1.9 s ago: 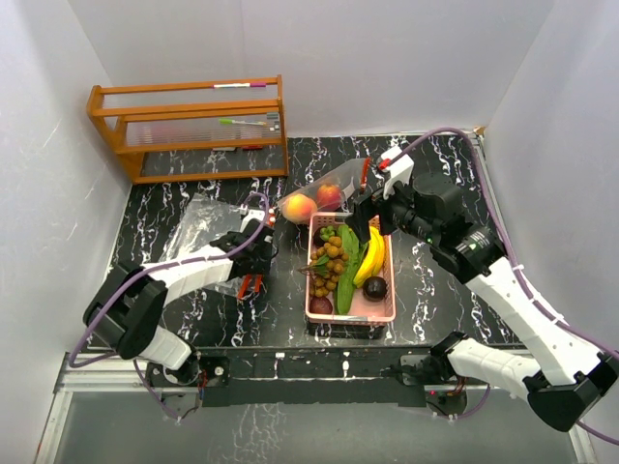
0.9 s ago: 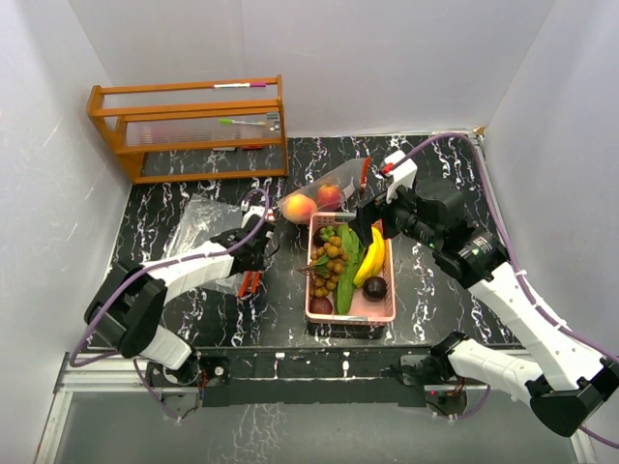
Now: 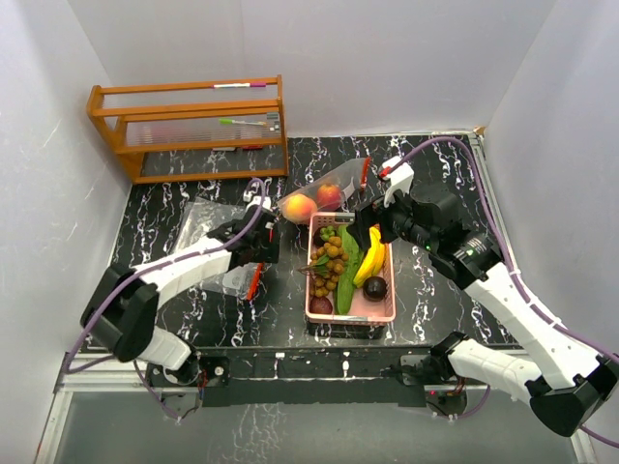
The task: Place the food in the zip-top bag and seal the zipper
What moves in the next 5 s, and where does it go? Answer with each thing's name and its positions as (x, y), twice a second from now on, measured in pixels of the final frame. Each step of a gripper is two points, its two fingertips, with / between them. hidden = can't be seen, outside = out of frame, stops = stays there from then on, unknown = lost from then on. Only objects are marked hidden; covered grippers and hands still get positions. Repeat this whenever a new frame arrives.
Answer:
robot's left gripper: (248, 251)/(271, 253) (252, 258)/(268, 259) (260, 258)/(261, 258) (257, 245)/(258, 245) (253, 248)/(271, 250) (256, 259)/(272, 262) (269, 256)/(270, 256) (262, 253)/(263, 253) (245, 260)/(272, 265) (253, 258)/(276, 262) (262, 254)/(274, 256)

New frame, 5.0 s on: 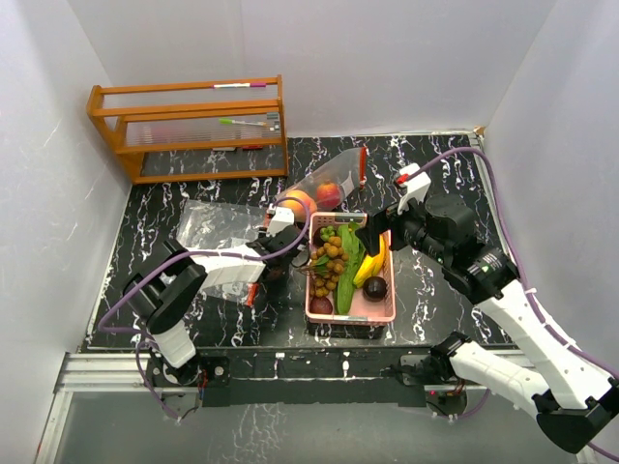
clear zip-top bag with orange zipper: (221, 252) (222, 253) (221, 259) (221, 259) (221, 259) (222, 259) (227, 253) (252, 222) (299, 228) (303, 233) (303, 235)
robot's left gripper: (263, 254)/(273, 256) (268, 254)/(269, 254) (275, 259)/(276, 259) (249, 266)/(283, 268) (236, 284)/(263, 282) (247, 287)/(254, 287) (258, 279)/(259, 279) (267, 240)/(268, 240) (307, 259)/(307, 260) (315, 255)/(315, 255) (316, 255)/(316, 256)
robot's right gripper: (356, 230)/(389, 213) (358, 231)/(391, 214) (359, 232)/(392, 216) (360, 232)/(393, 215) (361, 232)/(394, 215) (362, 232)/(395, 215) (363, 235)/(396, 217) (346, 242)/(373, 222) (320, 240)/(332, 226) (326, 244)/(333, 238) (320, 234)/(327, 230)

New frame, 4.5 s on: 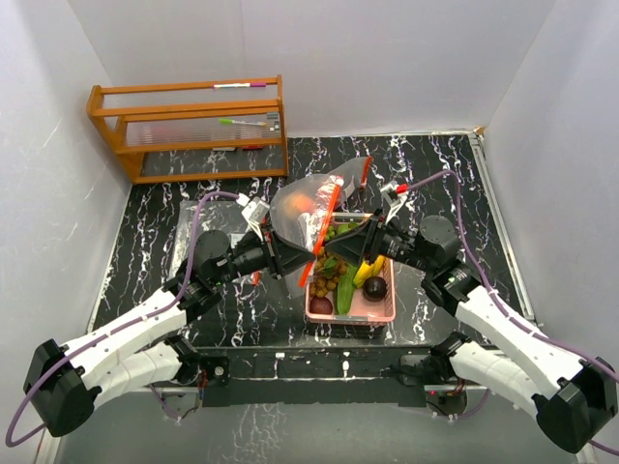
clear zip-top bag with orange zipper: (304, 233) (303, 235) (300, 233) (305, 225) (310, 219) (308, 220) (306, 215) (305, 210) stops
robot's left gripper: (315, 255)/(316, 255) (316, 256)/(316, 256) (312, 262)/(313, 263) (287, 241)/(312, 256) (309, 236)/(338, 257) (319, 234)/(349, 256) (318, 232)/(328, 238) (307, 226)/(308, 227) (309, 232)/(310, 232) stops
robot's right gripper: (326, 244)/(333, 237) (319, 233)/(326, 229) (315, 224)/(316, 224) (330, 214)/(331, 214) (339, 219)/(340, 219) (339, 218)/(341, 218) (339, 218)/(341, 219) (332, 217)/(353, 217) (327, 215)/(348, 214) (324, 214)/(342, 215) (323, 212)/(340, 214)

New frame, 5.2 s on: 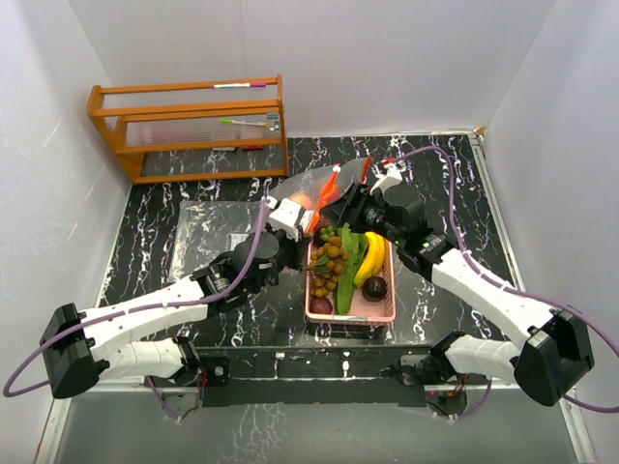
clear zip-top bag with orange zipper: (300, 214) (289, 231) (286, 234) (285, 236) (292, 234) (293, 235) (293, 234) (294, 233) (293, 232) stops
robot's left gripper: (310, 236)/(311, 236) (310, 239)/(311, 239) (313, 239)/(314, 240) (315, 241)/(316, 241) (283, 228)/(317, 243) (307, 210)/(329, 221) (310, 216)/(323, 221) (309, 225)/(330, 234) (307, 226)/(329, 233) (301, 222)/(323, 229) (302, 221)/(318, 226)
robot's right gripper: (322, 209)/(337, 211) (316, 206)/(330, 209) (312, 206)/(324, 209) (306, 210)/(308, 210) (320, 217)/(322, 217) (318, 218)/(320, 218) (320, 218)/(322, 218) (320, 215)/(322, 215) stops

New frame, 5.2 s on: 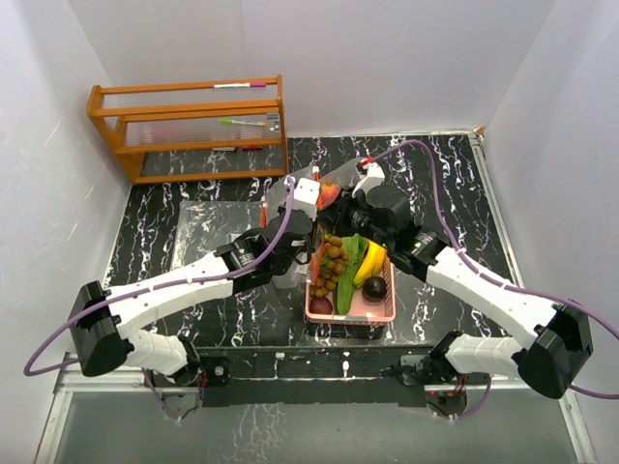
clear zip-top bag with orange zipper: (292, 227) (294, 220) (279, 223) (270, 224) (268, 224) (271, 226) (265, 225) (259, 226) (256, 228) (251, 234) (246, 241)
robot's left gripper: (306, 220)/(313, 222) (281, 208)/(283, 209) (257, 193)/(258, 193) (260, 199)/(261, 200) (258, 204)/(259, 204) (268, 215)/(269, 215) (266, 211)/(267, 211) (261, 208)/(262, 208) (260, 213)/(261, 214) (262, 225)/(263, 225) (264, 231)/(266, 231)
robot's right gripper: (315, 215)/(316, 215) (321, 216)/(323, 216) (318, 228)/(320, 228) (311, 229)/(339, 221) (331, 246)/(357, 233) (303, 282)/(326, 259) (296, 284)/(321, 260) (301, 279)/(327, 258) (328, 248)/(333, 246) (313, 244)/(331, 233) (298, 279)/(313, 261)

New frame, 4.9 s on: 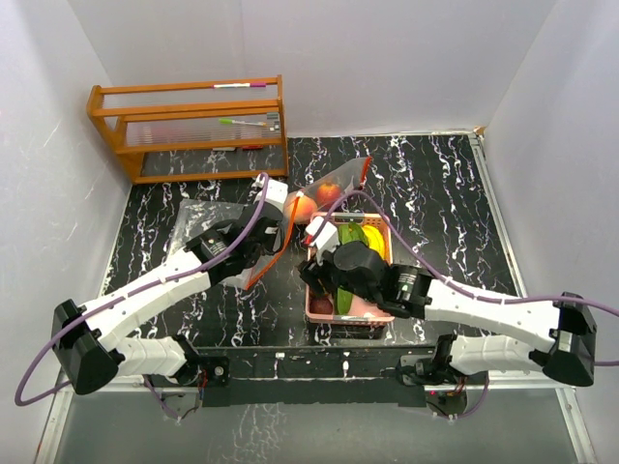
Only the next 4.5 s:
clear zip-top bag with orange zipper: (247, 241) (245, 241) (244, 241) (247, 241) (249, 241) (259, 238) (269, 235) (280, 233) (291, 234) (288, 235)
bunch of yellow-brown longans: hidden (328, 260) (331, 253) (328, 235) (326, 216) (326, 222) (327, 229) (329, 234) (332, 225) (315, 229)
robot's left gripper: (264, 231)/(265, 231) (262, 231)/(263, 231) (260, 231)/(262, 232) (260, 231)/(261, 232) (268, 233)/(269, 233) (285, 230)/(286, 230) (284, 220)/(286, 220) (286, 220)/(287, 220) (290, 228)/(291, 229) (294, 228)/(295, 228)
robot's right gripper: (300, 275)/(316, 257) (300, 271)/(324, 258) (304, 264)/(337, 258) (335, 251)/(339, 251) (335, 219)/(340, 219) (325, 227)/(329, 227) (326, 229)/(329, 229) (342, 236)/(346, 235) (354, 224)/(358, 223) (331, 233)/(334, 231)

